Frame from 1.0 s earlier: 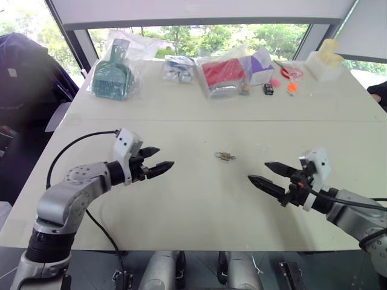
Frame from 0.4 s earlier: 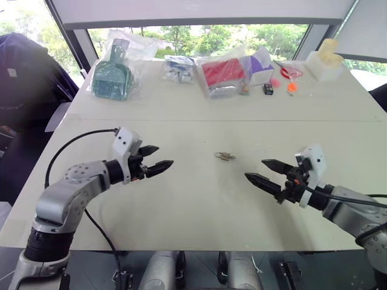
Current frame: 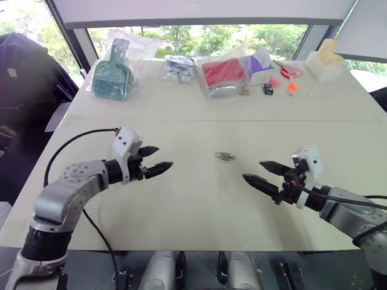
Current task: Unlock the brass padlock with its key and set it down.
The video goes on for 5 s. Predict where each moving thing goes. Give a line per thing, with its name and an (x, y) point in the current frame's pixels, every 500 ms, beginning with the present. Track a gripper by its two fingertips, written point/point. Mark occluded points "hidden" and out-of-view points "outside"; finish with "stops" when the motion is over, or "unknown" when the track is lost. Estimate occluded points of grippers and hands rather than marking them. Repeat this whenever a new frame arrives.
brass padlock: (223, 156) (223, 156) (223, 156) (227, 160) (235, 132) (232, 130) (233, 126) (233, 126) (235, 121) (238, 130) (240, 129)
small silver key: (233, 158) (233, 158) (233, 158) (236, 162) (245, 131) (243, 129) (244, 125) (245, 125) (249, 119) (252, 128) (255, 128)
left gripper: (159, 148)/(174, 163) (212, 122)/(213, 143) (222, 146)/(223, 166) (229, 156)/(231, 166) (238, 128)/(240, 137) (236, 125)/(238, 137) (237, 121)/(239, 133) (237, 121)/(239, 132) (242, 114)/(243, 125) (246, 123)/(245, 135) (248, 123)/(247, 135)
right gripper: (259, 163)/(242, 175) (259, 166)/(239, 174) (272, 190)/(246, 192) (283, 200)/(255, 201) (266, 154)/(259, 150) (250, 123)/(248, 115) (242, 124)/(240, 116) (243, 124)/(241, 120) (247, 118)/(246, 114) (250, 124)/(250, 114) (249, 127)/(248, 119)

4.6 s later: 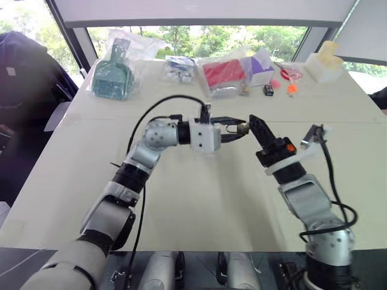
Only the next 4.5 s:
brass padlock: (238, 129) (240, 130) (242, 131) (241, 134) (243, 133) (242, 131) (241, 129) (239, 130) (235, 134) (228, 148)
small silver key: (253, 127) (255, 129) (257, 131) (256, 134) (257, 133) (256, 130) (255, 129) (254, 132) (249, 137) (238, 150)
left gripper: (247, 121)/(246, 134) (249, 123)/(247, 136) (251, 124)/(248, 138) (250, 120)/(245, 142) (237, 105)/(239, 133) (234, 102)/(238, 132) (238, 101)/(238, 131) (235, 98)/(235, 128) (218, 105)/(223, 130) (191, 147)/(198, 170)
right gripper: (251, 124)/(250, 115) (248, 128)/(247, 120) (245, 131)/(244, 125) (243, 136)/(242, 132) (243, 134)/(241, 130) (242, 131)/(240, 127) (240, 130)/(238, 126) (239, 132)/(238, 128) (236, 137)/(234, 133) (228, 149)/(226, 144)

